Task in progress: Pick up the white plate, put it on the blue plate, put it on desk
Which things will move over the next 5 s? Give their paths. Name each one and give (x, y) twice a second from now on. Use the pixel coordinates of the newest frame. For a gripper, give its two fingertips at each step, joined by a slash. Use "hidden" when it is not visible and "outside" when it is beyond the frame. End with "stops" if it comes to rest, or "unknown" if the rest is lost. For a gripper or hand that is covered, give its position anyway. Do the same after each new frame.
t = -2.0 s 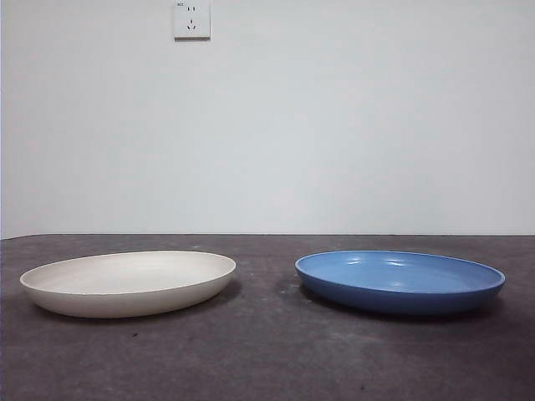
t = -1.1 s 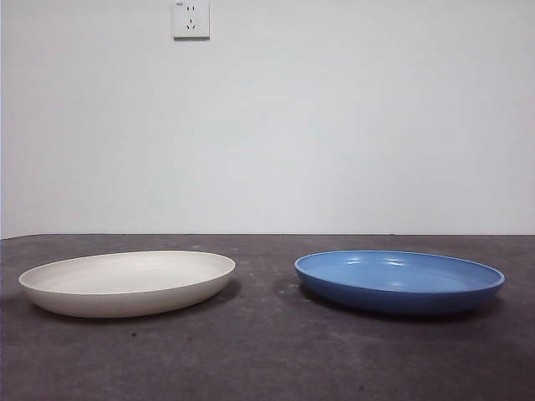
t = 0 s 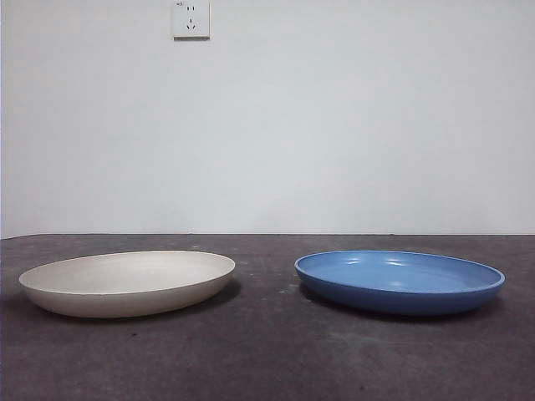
white plate: (128, 283) (128, 283) (128, 283) (128, 283) (128, 283) (128, 283) (128, 283) (128, 283) (129, 283) (131, 282) (161, 189)
left gripper: outside outside outside (40, 36)/(0, 69) (74, 134)/(4, 162) (86, 207)/(14, 226) (88, 253)/(15, 266) (77, 275)/(22, 280) (60, 277)/(31, 274) (52, 274)/(38, 268) (83, 174)/(72, 169)

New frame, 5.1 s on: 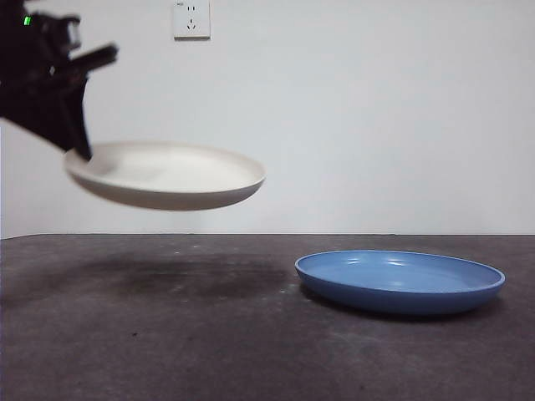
white plate: (165, 175) (260, 152) (347, 197) (400, 246) (398, 265) (397, 270) stops
left gripper: (88, 160)/(77, 155) (178, 141)/(169, 140) (260, 183)/(252, 182) (306, 228)/(299, 227) (324, 236)/(290, 245) outside outside (177, 0)/(135, 39) (166, 0)/(132, 63) stops

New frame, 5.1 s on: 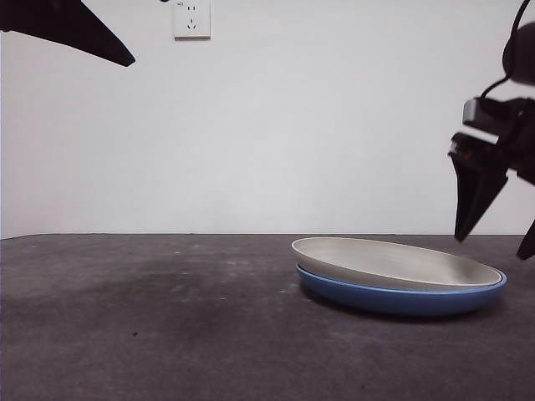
white plate: (397, 270) (397, 270) (398, 271) (398, 271) (387, 235) (349, 189) (305, 201) (269, 244) (261, 261) (262, 265) (262, 266)
blue plate: (401, 284) (401, 284) (402, 285) (403, 285) (392, 248) (354, 200) (311, 214) (275, 258) (267, 274) stops
right gripper: (459, 241)/(520, 257) (463, 269)/(510, 281) (475, 274)/(497, 274) (479, 270)/(490, 268) (467, 226)/(478, 224) (429, 174)/(440, 173) (385, 179)/(395, 179) (351, 225)/(361, 224) (337, 238)/(359, 245) (328, 237)/(366, 253) (348, 133)/(386, 154)

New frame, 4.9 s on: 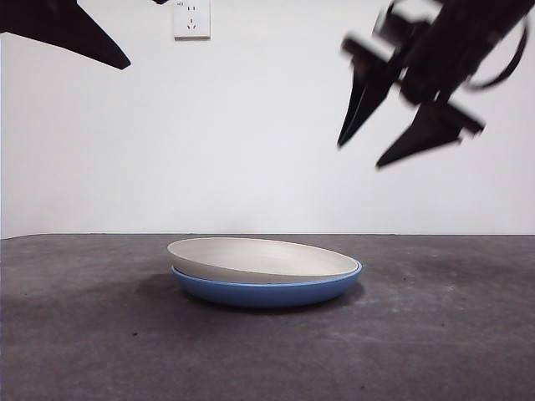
left gripper: (161, 2)/(128, 66) (161, 2)/(128, 66) (161, 2)/(128, 66) (161, 2)/(128, 66) (157, 12)/(132, 57) (149, 32)/(140, 40) (148, 31)/(140, 39) (147, 27)/(139, 36) outside outside outside
right gripper: (339, 146)/(378, 166) (406, 38)/(448, 67) (473, 1)/(510, 37) (489, 20)/(526, 61) (495, 26)/(523, 56) (506, 38)/(518, 46) stops

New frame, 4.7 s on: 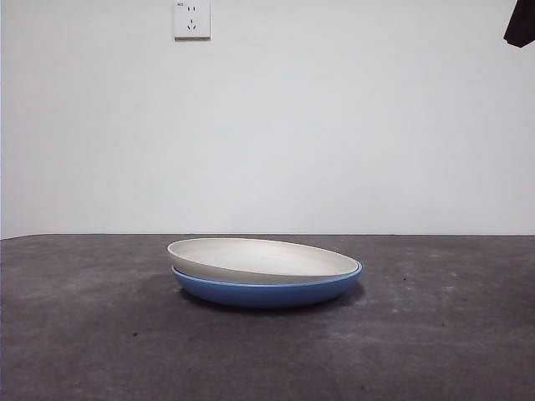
right gripper: (506, 38)/(518, 46) (506, 38)/(518, 46) (505, 37)/(518, 45) (505, 37)/(517, 45) (505, 37)/(517, 45) (508, 0)/(521, 2) outside outside outside outside outside

